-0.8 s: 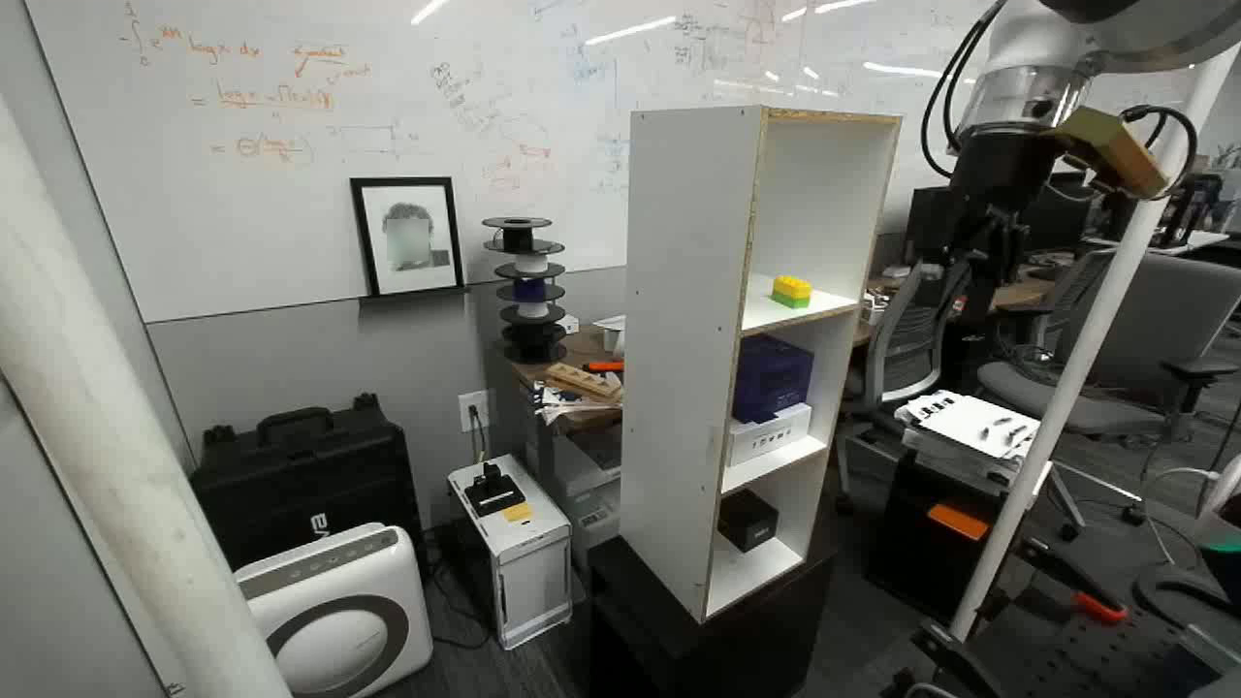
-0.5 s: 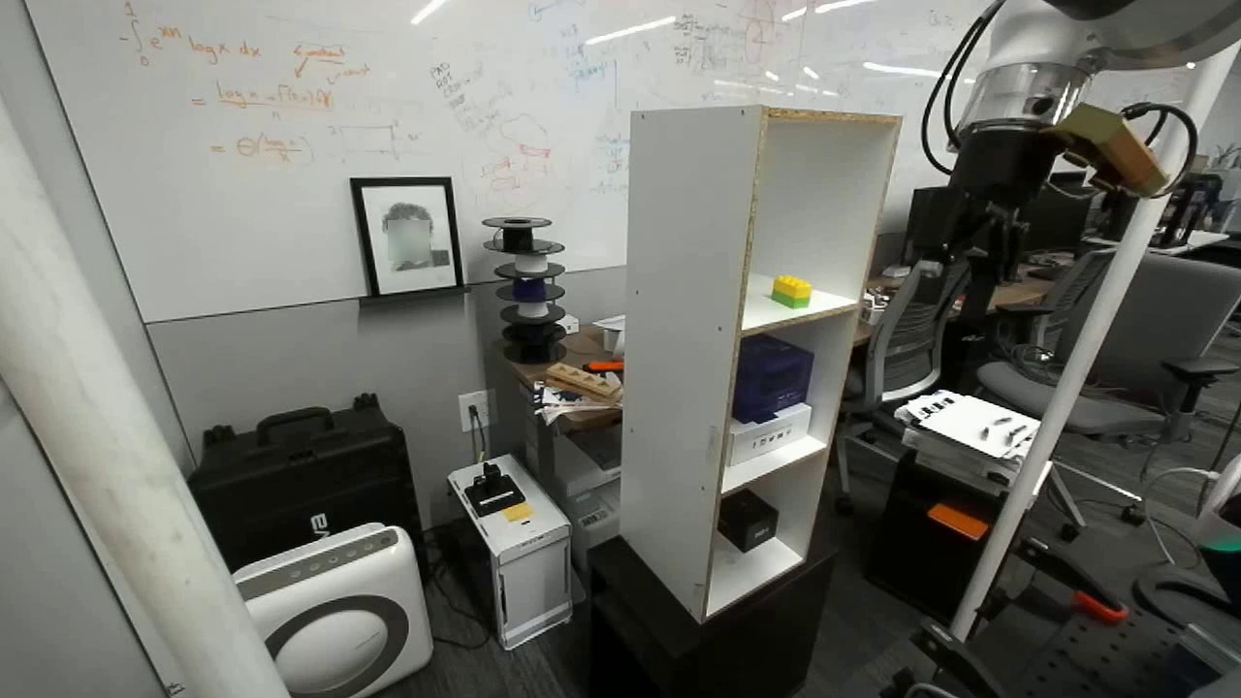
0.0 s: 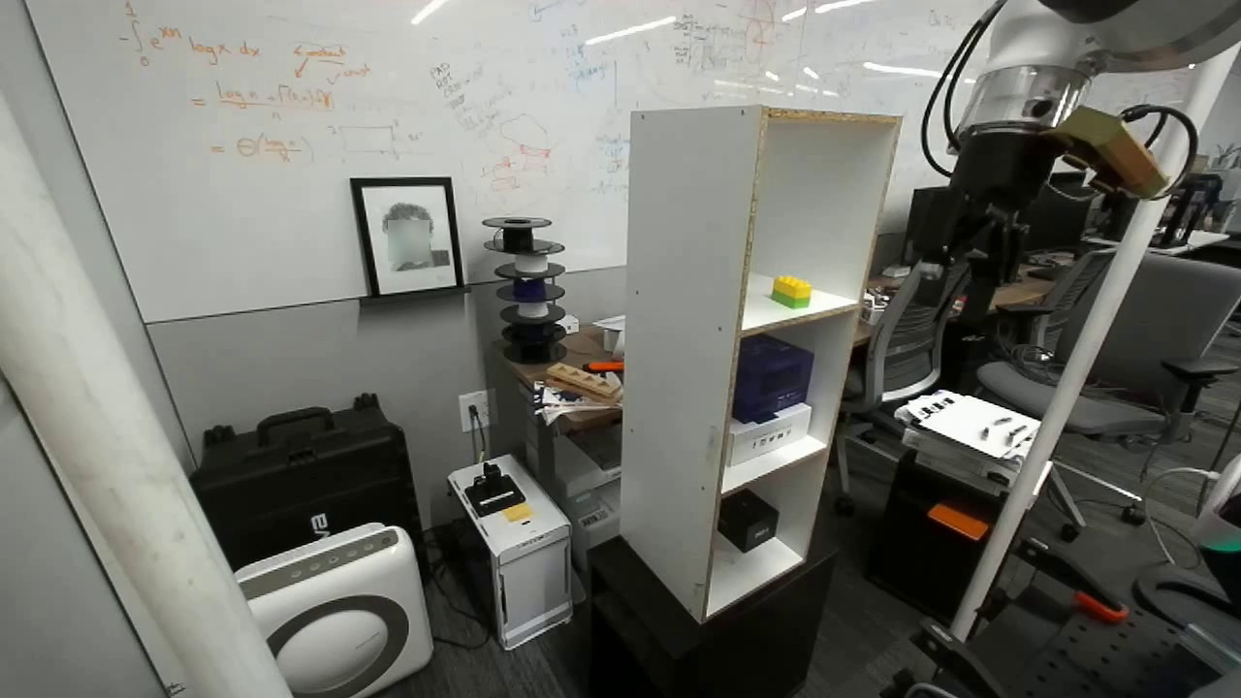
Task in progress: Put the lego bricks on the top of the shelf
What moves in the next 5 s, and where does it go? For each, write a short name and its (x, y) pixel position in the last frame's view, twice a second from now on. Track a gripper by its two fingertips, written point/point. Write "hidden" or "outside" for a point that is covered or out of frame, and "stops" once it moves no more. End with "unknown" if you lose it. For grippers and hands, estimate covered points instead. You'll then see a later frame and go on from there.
yellow and green lego bricks: (791, 291) (791, 291) (791, 291) (791, 291) (791, 291) (801, 285) (859, 247) (891, 159) (863, 88) (812, 85) (797, 94)
gripper: (970, 320)/(928, 309) (913, 307)/(872, 301) (859, 300)/(816, 295) (822, 292)/(780, 289) (797, 301)/(765, 301) (807, 305)/(791, 305) (881, 297)/(864, 298) (904, 167)/(888, 165) (874, 91)/(855, 85) (817, 103)/(793, 95) (839, 85)/(788, 67)

